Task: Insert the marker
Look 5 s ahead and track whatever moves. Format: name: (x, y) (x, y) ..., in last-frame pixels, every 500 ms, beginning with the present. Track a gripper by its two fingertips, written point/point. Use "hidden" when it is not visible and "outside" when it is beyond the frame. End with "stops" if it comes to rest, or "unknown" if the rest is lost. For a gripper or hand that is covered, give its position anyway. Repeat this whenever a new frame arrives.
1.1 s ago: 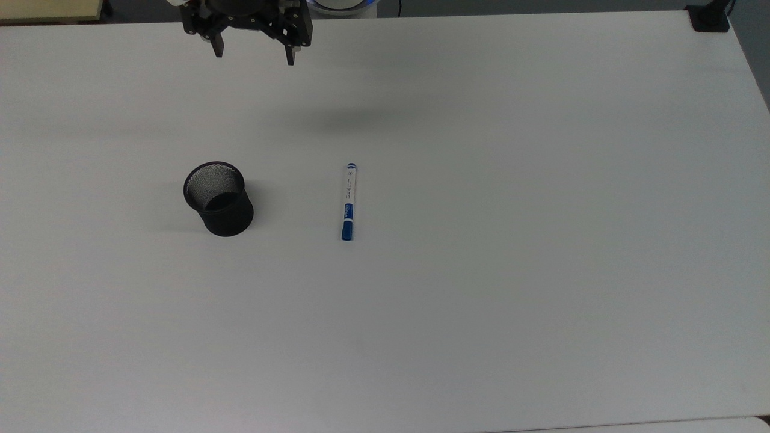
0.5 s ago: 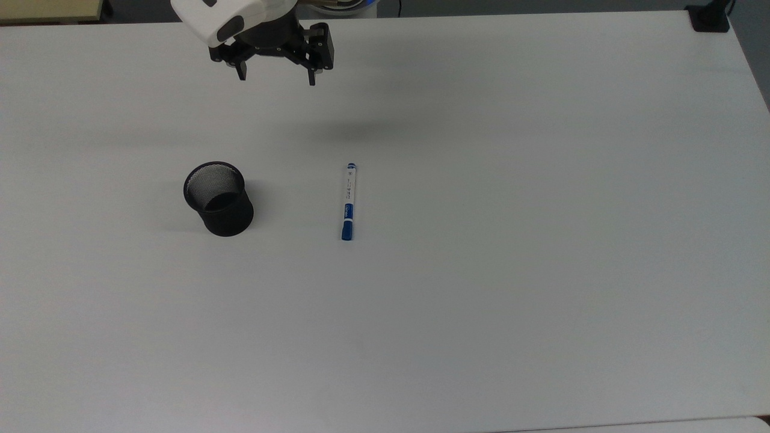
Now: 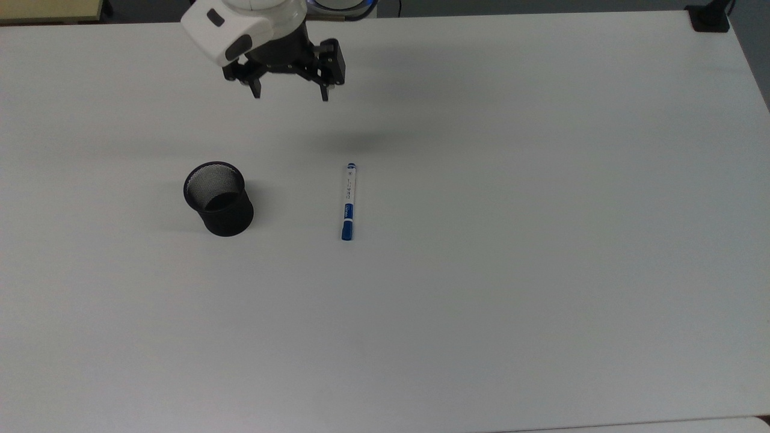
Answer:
blue and white marker: (349, 202) (349, 202) (349, 202) (349, 202) (349, 202) (350, 202) (348, 200) (309, 183) (216, 165) (160, 176) (185, 189)
gripper: (260, 95)/(321, 97) (295, 159)/(348, 159) (314, 194)/(360, 192) (335, 215)/(366, 213) (337, 231)/(363, 230) (344, 235)/(355, 235) (342, 237)/(353, 237) (315, 216)/(327, 217) (174, 171)/(188, 173) (130, 196)/(142, 200) (160, 205)/(172, 208)

